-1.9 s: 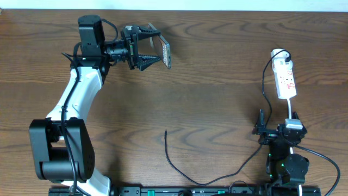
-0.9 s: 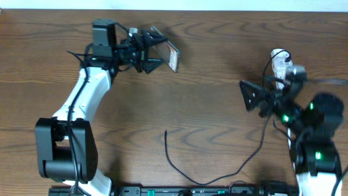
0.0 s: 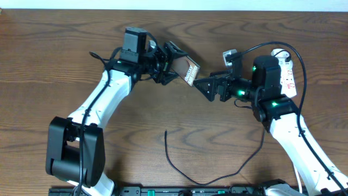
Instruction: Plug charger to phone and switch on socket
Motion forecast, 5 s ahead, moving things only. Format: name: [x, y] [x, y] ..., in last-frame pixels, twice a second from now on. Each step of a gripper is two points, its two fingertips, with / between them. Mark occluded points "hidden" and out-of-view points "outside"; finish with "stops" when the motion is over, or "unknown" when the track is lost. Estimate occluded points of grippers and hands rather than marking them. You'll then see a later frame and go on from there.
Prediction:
Galaxy smartphone: [182, 64] [198, 74] [200, 76] [215, 72] [222, 67] [199, 61] [187, 62] [182, 62] [183, 61] [164, 62] [132, 65]
robot's left gripper: [179, 72]/[187, 54] [194, 81]/[203, 63] [196, 83]/[204, 64] [197, 85]/[207, 62] [195, 84]/[204, 61] [177, 68]/[183, 45] [178, 63]/[182, 39] [181, 57]/[182, 46] [182, 52]/[183, 51] [152, 46]/[152, 45] [118, 45]/[118, 44]
robot's right gripper: [194, 82]/[209, 76] [193, 82]/[213, 78] [201, 78]/[204, 78] [204, 79]/[204, 79] [222, 71]/[222, 71] [201, 66]/[201, 66] [186, 66]/[186, 67] [183, 67]/[183, 67] [183, 60]/[181, 72] [189, 51]/[196, 68] [164, 102]/[181, 103]

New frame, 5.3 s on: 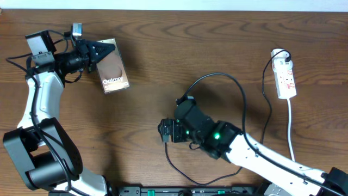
Galaxy smartphone: [113, 66] [112, 66] [112, 66] [112, 66] [112, 66] [112, 66] [112, 66] [112, 66] [112, 66] [114, 63] [119, 54]
black charging cable: [251, 157] [251, 157] [251, 157] [251, 157] [251, 157] [251, 157] [249, 157] [247, 157] [246, 157] [242, 155] [232, 150]
robot's left gripper: [113, 47]/[114, 46] [113, 47]/[113, 46] [113, 47]/[113, 46] [113, 47]/[113, 46] [113, 47]/[113, 47] [113, 47]/[113, 46] [113, 47]/[113, 47] [113, 47]/[113, 47] [113, 47]/[113, 47] [113, 47]/[113, 47] [122, 33]/[122, 33]
robot's right gripper: [159, 128]/[184, 127] [154, 137]/[179, 136] [160, 139]/[183, 139] [164, 140]/[181, 140] [169, 139]/[176, 140] [168, 132]/[173, 133] [168, 130]/[168, 130] [161, 114]/[161, 114] [162, 107]/[162, 107] [161, 112]/[161, 112] [148, 97]/[148, 97]

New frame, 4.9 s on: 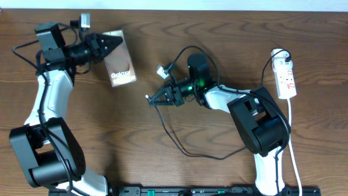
Galaxy smartphone: [119, 58] [118, 35] [126, 35] [130, 37] [134, 39] [136, 40] [137, 41] [137, 41] [136, 40] [134, 38] [133, 37]
black charging cable: [234, 152] [221, 142] [217, 138] stops
robot's left gripper: [121, 39]/[121, 39] [114, 15]/[114, 14] [123, 15]/[123, 15] [134, 18]/[134, 17] [135, 19]/[135, 19] [137, 20]/[137, 19] [138, 20]/[138, 20] [138, 20]/[138, 20] [136, 19]/[136, 18] stops
robot's right gripper: [150, 102]/[150, 102] [144, 84]/[144, 84] [144, 80]/[144, 80] [145, 79]/[145, 79] [146, 77]/[146, 77] [146, 77]/[146, 77] [146, 78]/[146, 78] [146, 77]/[146, 77] [145, 74]/[145, 74] [144, 72]/[144, 72] [144, 71]/[144, 71]

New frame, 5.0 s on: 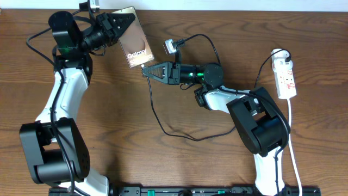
Galaxy smartphone: [133, 37] [131, 36] [130, 33] [126, 32] [126, 33] [128, 34] [124, 35] [125, 35] stops
black charging cable: [215, 136] [213, 133] [212, 131] [211, 131] stops
robot's left gripper: [134, 17]/[134, 17] [131, 17]/[132, 16] [128, 13]/[128, 12] [120, 11]/[120, 11] [122, 13]/[122, 12] [125, 15]/[125, 14] [120, 14]/[120, 13] [123, 15]/[124, 14] [125, 16]/[125, 15] stops
robot's right gripper: [144, 71]/[144, 71] [146, 65]/[146, 65] [146, 61]/[146, 61] [144, 64]/[144, 64] [143, 64]/[143, 64] [140, 67]/[140, 67] [140, 68]/[140, 68] [139, 69]/[139, 69] stops

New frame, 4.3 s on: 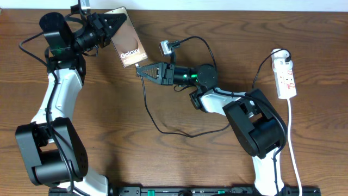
robot's right gripper: [138, 71]/[138, 71] [138, 71]/[138, 71] [138, 71]/[138, 71] [138, 70]/[138, 70] [137, 70]/[137, 70] [137, 68]/[137, 68] [139, 63]/[137, 64] [139, 64]/[137, 67] [137, 73]/[137, 74] stops

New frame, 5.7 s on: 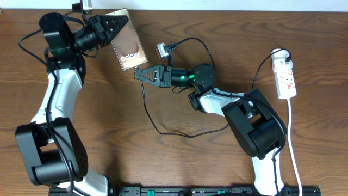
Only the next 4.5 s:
Galaxy smartphone: [127, 39] [121, 41] [115, 44] [112, 46] [115, 48] [131, 84] [134, 101] [135, 104] [135, 106] [136, 107]
black charging cable: [209, 132] [206, 131] [203, 130] [200, 129] [201, 129] [215, 146] [220, 151] stops
robot's left gripper: [127, 19]/[128, 18] [129, 20]/[129, 20] [116, 23]/[116, 23] [114, 25]/[114, 24] [118, 31]/[118, 30] [133, 68]/[134, 68] [135, 89]/[136, 88] [135, 92]/[136, 92] stops
robot's right gripper: [137, 74]/[137, 74] [137, 71]/[136, 72] [151, 59]/[150, 62] [158, 65]/[167, 71] [182, 64]/[203, 67] [203, 69]/[229, 73] [205, 73]/[231, 77] stops

